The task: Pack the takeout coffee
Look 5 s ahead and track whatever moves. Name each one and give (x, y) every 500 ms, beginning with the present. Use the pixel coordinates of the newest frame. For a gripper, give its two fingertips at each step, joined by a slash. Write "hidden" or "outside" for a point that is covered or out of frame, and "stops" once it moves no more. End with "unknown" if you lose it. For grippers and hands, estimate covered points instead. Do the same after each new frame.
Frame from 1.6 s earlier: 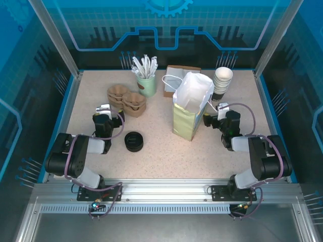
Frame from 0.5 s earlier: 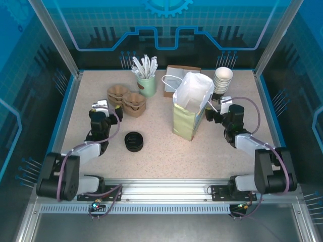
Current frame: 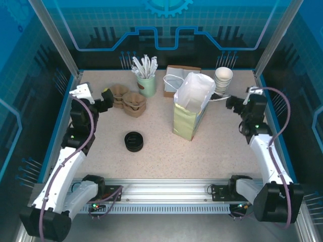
green paper cup: (223, 79) (223, 79) (223, 79) (223, 79) (223, 79) (222, 79) (222, 78) (222, 77) (227, 78) (237, 84) (236, 108)
robot's left gripper: (85, 95)/(106, 90) (95, 100)/(114, 94) (102, 105)/(121, 100) (103, 106)/(122, 101) (105, 106)/(124, 101) (106, 106)/(124, 101) (105, 106)/(124, 101) (105, 106)/(123, 101) (104, 106)/(123, 101) (102, 104)/(121, 99) (109, 119)/(126, 114)
robot's right gripper: (232, 97)/(252, 102) (236, 74)/(250, 81) (230, 71)/(239, 75) (230, 72)/(237, 76) (229, 75)/(234, 77) (230, 74)/(234, 75) (231, 75)/(233, 76) (232, 75)/(232, 75) (236, 66)/(236, 66) (251, 60)/(251, 60) (252, 109)/(252, 109)

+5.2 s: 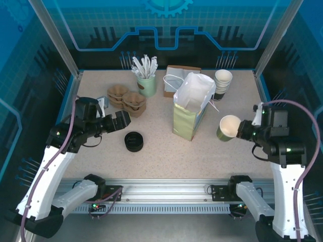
green paper cup: (228, 128) (206, 147) (187, 148) (175, 148) (163, 147) (160, 146) (162, 147) stops
robot's left gripper: (111, 123)/(128, 118) (113, 132)/(130, 126) (115, 139)/(132, 134) (117, 142)/(132, 137) (118, 142)/(132, 137) (118, 141)/(132, 137) (119, 141)/(132, 137) (119, 141)/(132, 137) (122, 142)/(132, 139) stops
robot's right gripper: (242, 126)/(242, 126) (218, 144)/(218, 144) (198, 144)/(198, 144) (183, 144)/(183, 144) (173, 142)/(173, 142) (170, 141)/(170, 141) (168, 142)/(174, 141) (168, 138)/(178, 137) (176, 136)/(186, 136) (183, 137)/(193, 137) (184, 138)/(193, 138)

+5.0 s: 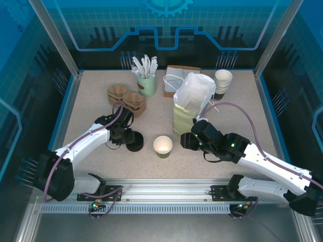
black plastic lid: (134, 139) (135, 139) (136, 136) (138, 133) (139, 130) (148, 133) (156, 135) (157, 135) (159, 137) (167, 138) (177, 142)
robot's left gripper: (125, 141)/(131, 140) (125, 141)/(131, 140) (125, 140)/(128, 140) (123, 133)/(125, 133) (129, 131)/(131, 131) (142, 134)/(144, 134) (147, 134)/(149, 134) (148, 134)/(150, 134) (147, 133)/(153, 134) (146, 126)/(158, 132) (159, 132)/(165, 146)
robot's right gripper: (184, 138)/(193, 138) (185, 138)/(194, 138) (184, 139)/(193, 139) (179, 136)/(187, 136) (168, 133)/(177, 133) (163, 133)/(173, 131) (162, 135)/(170, 133) (163, 135)/(169, 134) (166, 135)/(167, 135) (174, 138)/(175, 138) (188, 142)/(188, 142)

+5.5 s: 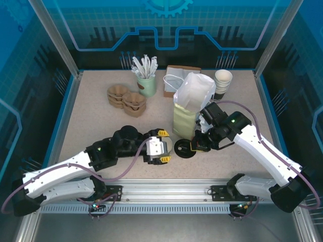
black plastic lid: (185, 148) (186, 148) (186, 148) (186, 148) (187, 148) (187, 147) (186, 144) (183, 141) (172, 136) (162, 135) (159, 137)
robot's left gripper: (169, 137)/(171, 156) (175, 140)/(175, 154) (177, 143)/(177, 154) (178, 146)/(177, 152) (178, 145)/(177, 150) (178, 146)/(178, 148) (178, 145)/(178, 147) (175, 141)/(175, 143) (163, 138)/(164, 140) (154, 140)/(155, 141) (151, 142)/(152, 142)
robot's right gripper: (193, 149)/(193, 149) (193, 149)/(193, 149) (193, 149)/(194, 150) (194, 150)/(194, 150) (194, 150)/(194, 150) (193, 149)/(195, 150) (191, 143)/(198, 145) (198, 134)/(206, 137) (196, 135)/(203, 138) (189, 138)/(195, 142) (181, 139)/(188, 141)

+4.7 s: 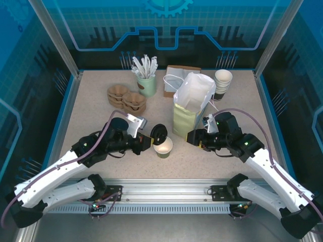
black plastic lid: (159, 135) (158, 139) (160, 140) (161, 141) (161, 143) stops
robot's left gripper: (152, 140)/(153, 140) (152, 143)/(153, 143) (153, 143)/(154, 143) (154, 144)/(155, 144) (154, 147)/(155, 146) (154, 148)/(156, 147) (154, 149)/(157, 148) (154, 149)/(157, 148) (153, 151)/(157, 150) (148, 149)/(156, 148) (145, 140)/(155, 138)
robot's right gripper: (186, 139)/(192, 142) (181, 139)/(188, 141) (177, 140)/(185, 141) (174, 141)/(182, 143) (172, 142)/(180, 144) (170, 144)/(179, 146) (169, 143)/(177, 145) (168, 143)/(176, 144) (168, 143)/(176, 145) (168, 142)/(177, 144) (169, 140)/(178, 141)

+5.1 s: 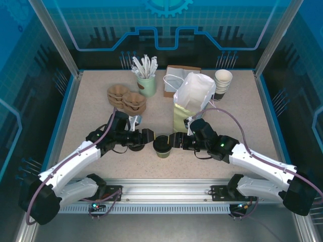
robot's left gripper: (145, 140)/(155, 137) (147, 142)/(156, 140) (148, 143)/(156, 141) (149, 145)/(158, 143) (151, 145)/(159, 143) (152, 145)/(159, 143) (152, 146)/(159, 144) (152, 146)/(159, 144) (151, 145)/(158, 144) (150, 141)/(158, 140) (147, 134)/(155, 134)

